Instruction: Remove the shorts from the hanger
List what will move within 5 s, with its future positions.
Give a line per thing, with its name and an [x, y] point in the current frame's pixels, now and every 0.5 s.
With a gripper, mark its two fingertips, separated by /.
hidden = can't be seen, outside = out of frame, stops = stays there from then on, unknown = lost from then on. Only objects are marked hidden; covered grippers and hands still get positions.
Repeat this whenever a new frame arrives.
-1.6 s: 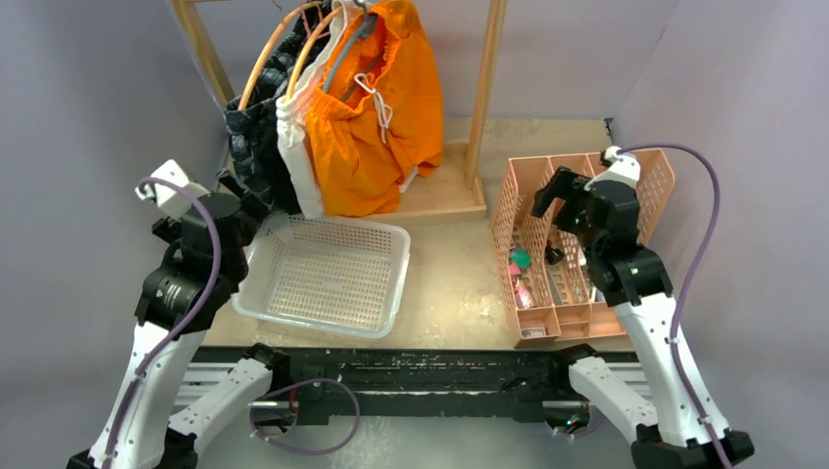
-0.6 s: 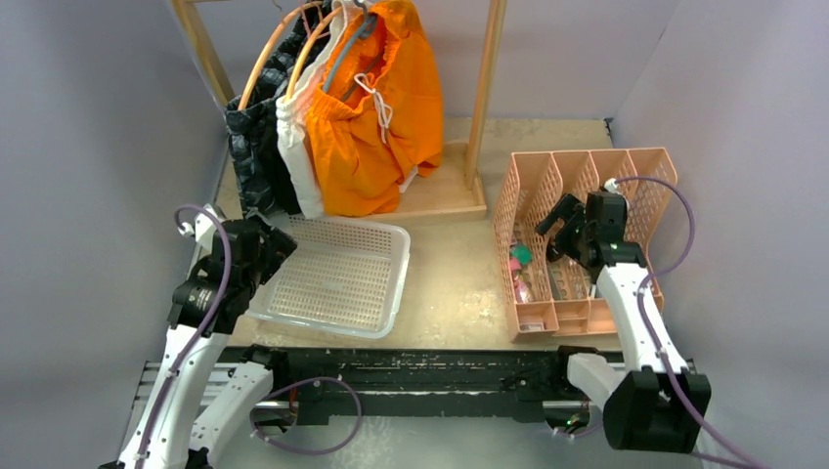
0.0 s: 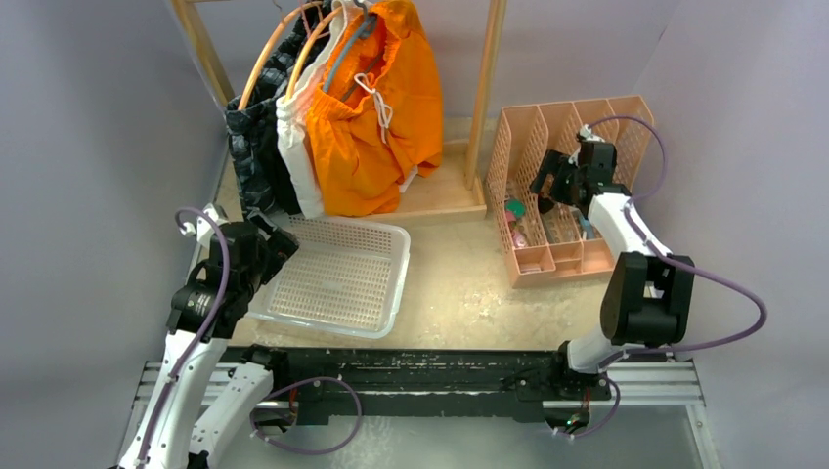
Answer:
peach desk organizer: [570, 189] [569, 187] [569, 185] [569, 183] [572, 175] [574, 169] [575, 165] [576, 162] [577, 160] [578, 154] [581, 149]
robot's left gripper: [265, 267]/[294, 236] [266, 268]/[296, 239] [269, 269]/[299, 240] [268, 272]/[297, 243] [274, 272]/[303, 243] [274, 272]/[303, 243] [276, 272]/[305, 243] [274, 274]/[304, 245] [277, 272]/[306, 243] [283, 275]/[311, 247] [276, 277]/[304, 248]
robot's right gripper: [532, 186]/[564, 197] [539, 177]/[574, 189] [533, 243]/[559, 269] [513, 249]/[537, 272] [513, 231]/[533, 255] [515, 220]/[539, 234] [474, 238]/[502, 244] [482, 220]/[514, 224] [520, 223]/[553, 239] [505, 206]/[535, 220] [492, 181]/[524, 185]

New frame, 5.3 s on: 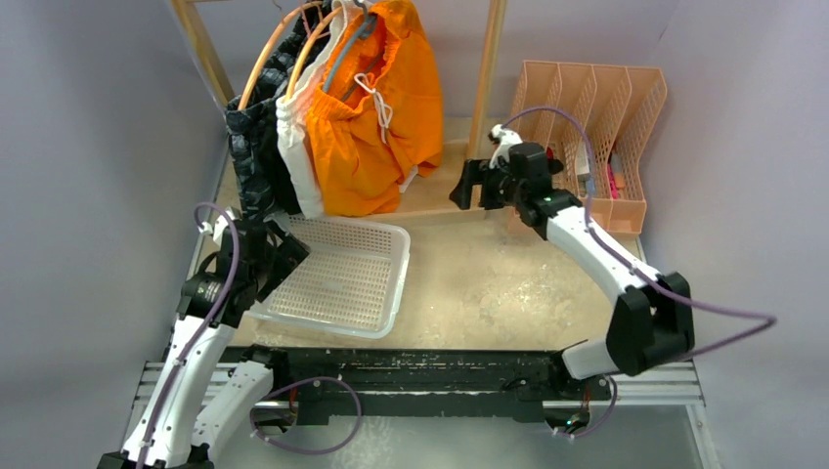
wooden clothes rack: [352, 123] [352, 123] [352, 123] [352, 123] [353, 122] [360, 115] [368, 109] stops
white plastic basket: [323, 275] [319, 275] [319, 275] [319, 275] [319, 275] [319, 275] [319, 275] [307, 274] [275, 274] [264, 273] [264, 273]
orange shorts: [376, 117] [376, 117] [376, 117] [377, 116] [380, 113] [383, 107] [391, 101] stops
grey hanger: [354, 52] [354, 52] [354, 52] [354, 52] [356, 49] [359, 41] [368, 32] stops
robot's left gripper: [277, 277]/[307, 248] [270, 277]/[298, 246] [247, 234]/[284, 207] [226, 167]/[268, 154] [244, 143]/[284, 139] [253, 122]/[290, 121] [257, 139]/[293, 136] [218, 184]/[259, 168] [206, 231]/[242, 200] [231, 254]/[263, 224] [247, 260]/[276, 231]
robot's right gripper: [451, 196]/[481, 192] [411, 232]/[439, 230] [409, 217]/[439, 223] [407, 214]/[436, 220] [406, 216]/[436, 221] [410, 215]/[440, 221] [429, 202]/[459, 208] [411, 253]/[436, 254] [334, 275]/[357, 273] [368, 213]/[403, 209] [344, 106]/[371, 105]

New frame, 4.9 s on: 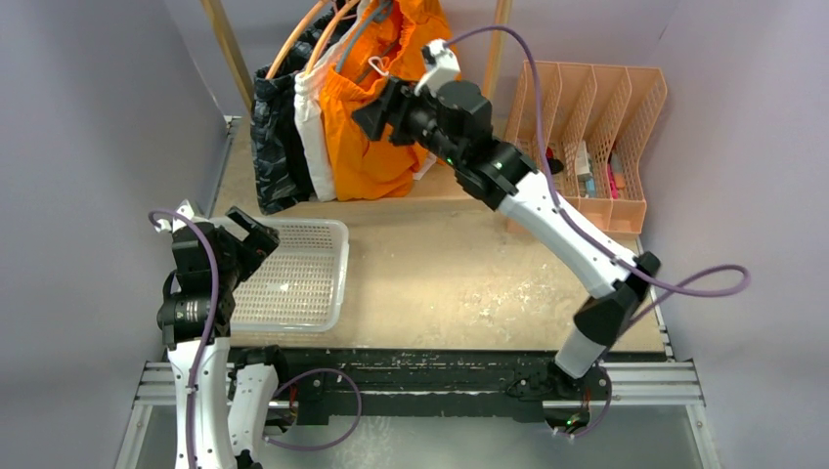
orange shorts: [391, 101] [391, 101] [391, 101] [391, 101] [393, 100] [400, 98] [407, 102] [409, 125] [420, 194] [426, 222] [423, 222]
grey hanger: [368, 32] [368, 32] [368, 32] [368, 32] [374, 30] [388, 28] [397, 40] [409, 87] [424, 193] [428, 233] [425, 235]
robot's left gripper: [247, 261]/[275, 231] [247, 260]/[276, 230] [248, 260]/[277, 230] [250, 261]/[278, 231] [255, 261]/[282, 231] [256, 259]/[283, 229] [261, 263]/[287, 233] [269, 257]/[294, 230] [315, 249]/[342, 232] [401, 251]/[429, 244] [428, 244]/[442, 239]
robot's right gripper: [353, 115]/[380, 114] [324, 81]/[349, 79] [324, 79]/[350, 76] [322, 73]/[337, 72] [338, 73]/[339, 73] [366, 66]/[367, 66] [379, 91]/[380, 91] [398, 146]/[398, 146] [432, 261]/[432, 261] [429, 281]/[429, 281] [428, 284]/[428, 284]

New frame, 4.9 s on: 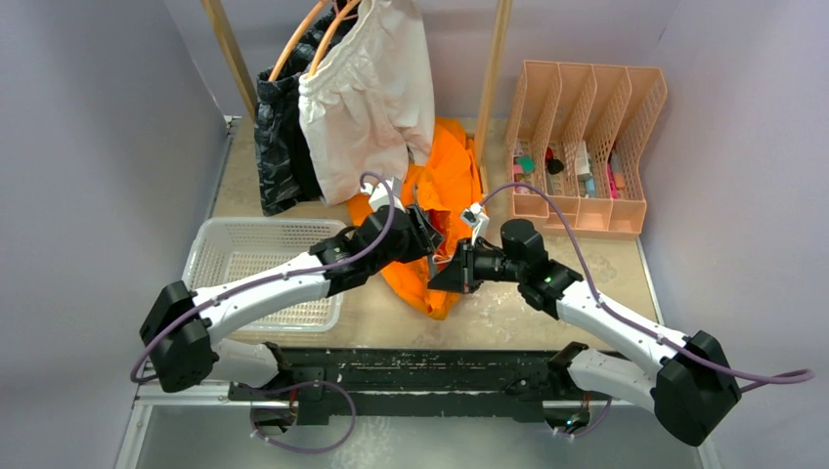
orange shorts: [424, 222] [419, 224] [414, 227] [413, 237] [414, 242] [414, 242] [414, 243] [414, 245] [413, 251] [411, 256] [411, 258]
grey hanger: [426, 234] [418, 240] [412, 248] [419, 253] [423, 256] [425, 258] [428, 258] stops
robot's left gripper: [428, 241]/[442, 237] [432, 246]/[435, 245] [414, 258]/[417, 259] [425, 269]/[428, 270] [429, 274]/[432, 275] [429, 276]/[431, 277] [429, 279]/[432, 280] [427, 289]/[430, 290] [420, 289]/[423, 291] stops
robot's right gripper: [428, 284]/[429, 284] [425, 285]/[427, 284] [444, 240]/[465, 231] [451, 241]/[474, 216] [465, 228]/[480, 216] [463, 216]/[478, 208] [469, 209]/[469, 209] [478, 199]/[478, 199] [477, 202]/[477, 202] [472, 216]/[472, 216] [478, 216]/[478, 216]

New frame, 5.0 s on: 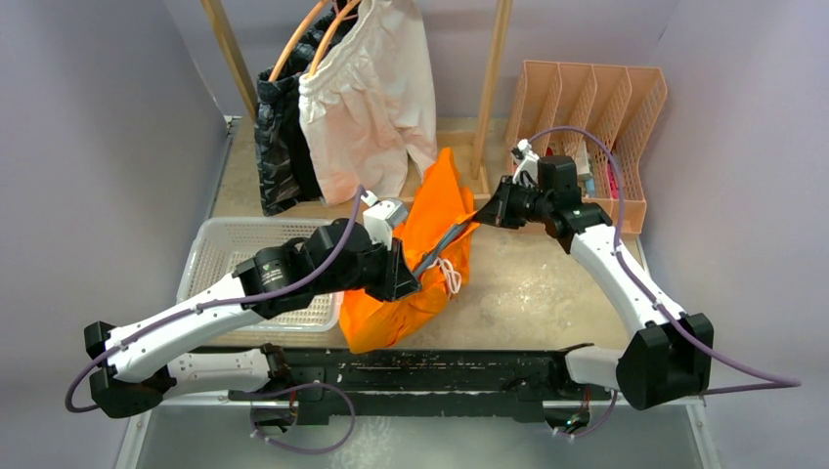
grey hanger: [433, 255] [435, 258] [445, 259] [437, 249] [442, 249] [440, 244] [444, 237] [448, 234] [448, 234] [443, 239] [429, 252]
robot's left gripper: [418, 289]/[421, 290] [419, 285]/[422, 286] [431, 287]/[433, 288] [428, 274]/[431, 275] [435, 274]/[438, 275] [439, 274]/[441, 275] [432, 271]/[449, 276] [444, 257]/[465, 263] [439, 248]/[451, 251] [445, 248]/[449, 248] [424, 265]/[427, 266]
robot's right gripper: [478, 216]/[478, 216] [481, 222]/[481, 222] [491, 215]/[503, 213] [492, 218]/[508, 206] [470, 232]/[475, 224] [454, 215]/[459, 218] [455, 215]/[455, 215] [457, 217]/[457, 217] [457, 216]/[457, 216] [455, 210]/[462, 218] [507, 192]/[531, 194]

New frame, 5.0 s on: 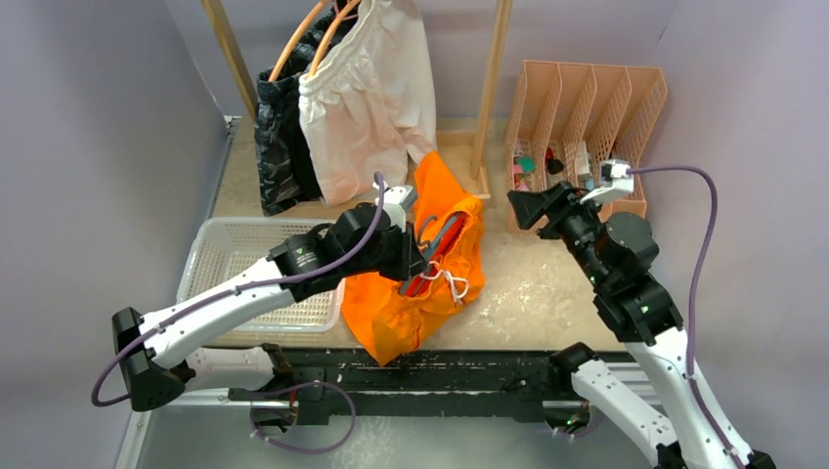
orange shorts: [413, 263] [410, 264] [409, 264] [408, 267] [407, 275] [406, 282] [406, 281] [407, 285] [407, 290] [407, 292] [408, 297]
grey hanger: [429, 251] [427, 259] [428, 256] [425, 252] [417, 251] [419, 232] [425, 229] [433, 232] [441, 235] [445, 237] [449, 234]
robot's left gripper: [425, 264]/[428, 265] [422, 275]/[425, 276] [421, 279]/[424, 280] [416, 276]/[419, 278] [404, 275]/[407, 276] [401, 270]/[403, 271] [404, 256]/[407, 257] [419, 258]/[423, 258] [430, 255]/[433, 255] [432, 257]/[436, 258] [397, 263]/[431, 269]
robot's right gripper: [508, 191]/[532, 194] [464, 221]/[479, 212] [472, 226]/[473, 226] [486, 207]/[486, 207] [484, 222]/[484, 222] [482, 231]/[482, 231] [482, 226]/[483, 226] [490, 215]/[506, 216] [456, 220]/[464, 228] [445, 213]/[446, 215] [454, 211]/[454, 212]

